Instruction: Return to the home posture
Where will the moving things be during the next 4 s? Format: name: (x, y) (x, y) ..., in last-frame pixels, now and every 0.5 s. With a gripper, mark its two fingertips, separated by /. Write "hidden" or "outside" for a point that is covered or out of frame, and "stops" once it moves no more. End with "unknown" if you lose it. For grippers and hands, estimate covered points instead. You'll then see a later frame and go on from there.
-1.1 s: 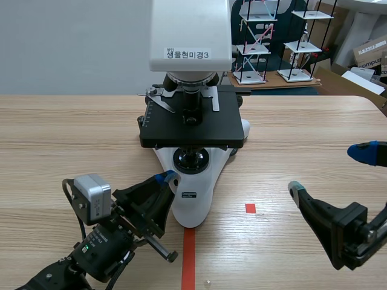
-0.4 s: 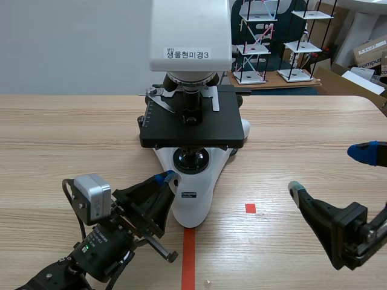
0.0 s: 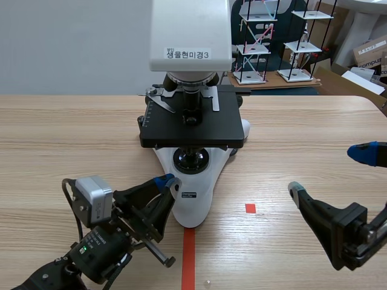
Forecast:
robot's left gripper: (176, 182)/(176, 182) (136, 190)/(154, 209) (86, 172)/(125, 220) (73, 177)/(111, 239) (60, 165)/(99, 223) stops

